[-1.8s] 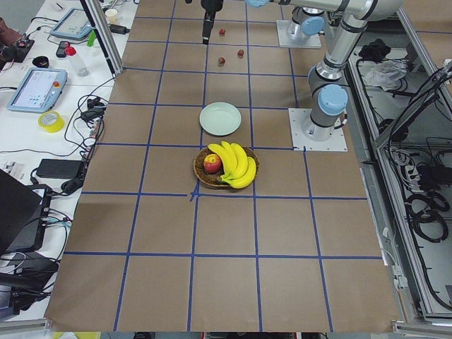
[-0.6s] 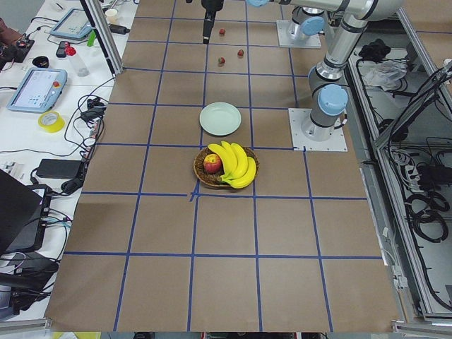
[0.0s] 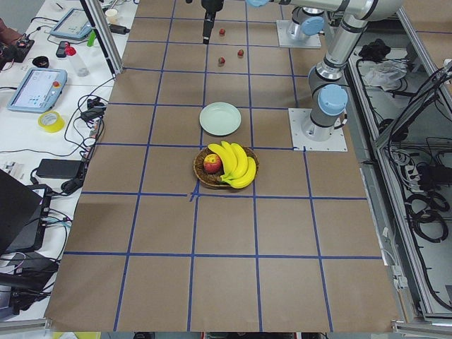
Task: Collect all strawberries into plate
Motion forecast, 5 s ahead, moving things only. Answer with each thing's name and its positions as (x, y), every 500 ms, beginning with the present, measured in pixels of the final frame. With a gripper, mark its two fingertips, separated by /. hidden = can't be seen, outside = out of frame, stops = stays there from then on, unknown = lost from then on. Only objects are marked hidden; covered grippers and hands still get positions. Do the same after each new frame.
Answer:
red strawberry: (222, 61) (222, 61) (222, 61) (222, 61) (222, 61) (222, 61) (221, 64) (220, 70) (218, 77) (219, 82) (220, 85)
robot's right gripper: outside outside outside (205, 13)/(204, 4) (214, 50)/(212, 40) (220, 63)/(217, 54) (222, 67)/(220, 61) (219, 66)/(218, 62) (218, 80)/(217, 77) (219, 84)/(218, 78) (218, 60)/(216, 50)

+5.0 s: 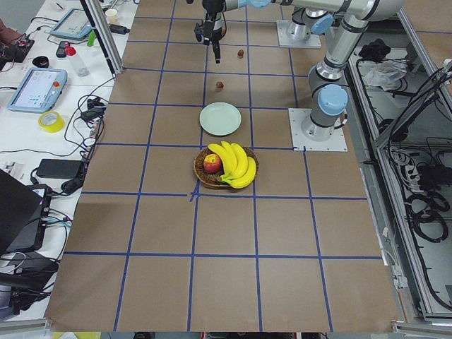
red strawberry: (220, 85) (220, 85) (220, 85) (220, 85) (220, 85) (221, 86) (221, 86) (218, 87) (211, 89) (204, 91) (207, 102)
robot's left gripper: (206, 46)/(210, 32) (208, 50)/(211, 36) (205, 57)/(205, 43) (213, 73)/(211, 60) (219, 84)/(217, 72) (222, 90)/(220, 78) (222, 92)/(220, 81) (221, 89)/(220, 84) (215, 86)/(215, 82) (205, 95)/(205, 90) (210, 115)/(211, 110)
robot's right gripper: (218, 61)/(216, 51) (228, 54)/(227, 44) (239, 59)/(237, 50) (241, 58)/(240, 54) (231, 52)/(230, 49) (219, 50)/(219, 47) (218, 53)/(218, 50) (218, 56)/(218, 53) (218, 58)/(219, 55) (218, 71)/(218, 68) (219, 84)/(219, 81)

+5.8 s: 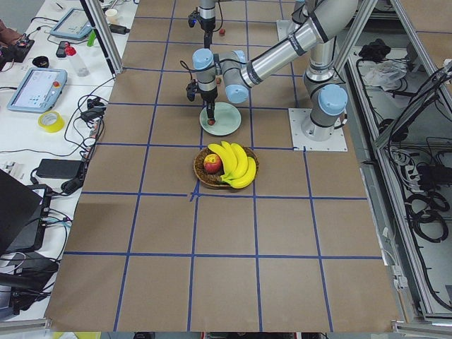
red strawberry: (218, 81) (218, 81) (218, 81) (218, 81) (217, 81) (212, 87) (207, 94) (214, 109) (219, 120) (222, 124) (225, 129)
robot's left gripper: (213, 121)/(213, 107) (206, 100)/(209, 87) (212, 87)/(213, 74) (217, 87)/(217, 75) (218, 85)/(218, 78) (215, 85)/(215, 81) (208, 99)/(208, 94) (217, 118)/(217, 114) (219, 126)/(219, 119) (217, 127)/(216, 114) (210, 108)/(209, 95)
robot's right gripper: (208, 56)/(210, 47) (207, 35)/(209, 26) (212, 31)/(212, 22) (218, 37)/(218, 29) (220, 38)/(219, 34) (219, 36)/(219, 33) (212, 38)/(212, 36) (209, 61)/(210, 59) (211, 79)/(211, 77) (211, 76)/(212, 71) (209, 46)/(211, 36)

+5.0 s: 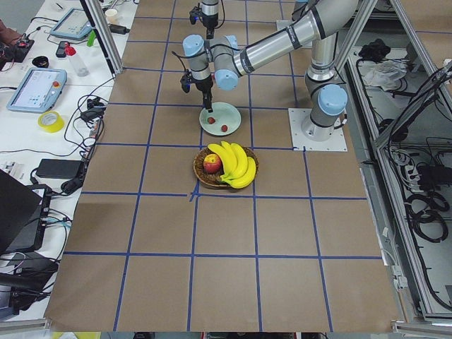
red strawberry: hidden hidden (214, 82) (214, 81) (215, 81) (216, 93) (217, 105) (222, 113) (229, 118) (233, 121) (234, 120)
robot's left gripper: (210, 108)/(209, 95) (208, 88)/(206, 75) (210, 81)/(207, 69) (214, 83)/(212, 73) (215, 82)/(214, 78) (209, 86)/(210, 82) (214, 107)/(214, 103) (219, 118)/(219, 112) (213, 108)/(213, 95) (206, 67)/(207, 55) (198, 43)/(198, 30)
robot's right gripper: (209, 46)/(211, 37) (209, 7)/outside outside outside outside outside outside stops

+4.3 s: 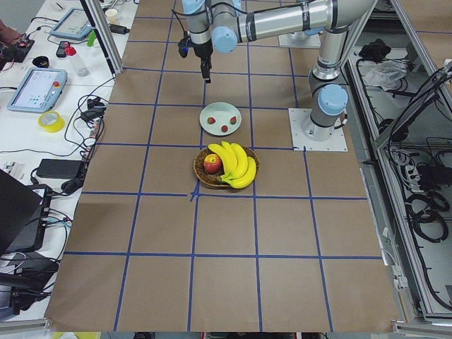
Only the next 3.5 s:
robot's left gripper: (209, 84)/(210, 71) (200, 48)/(201, 35) (203, 47)/(202, 34) (202, 53)/(202, 40) stops

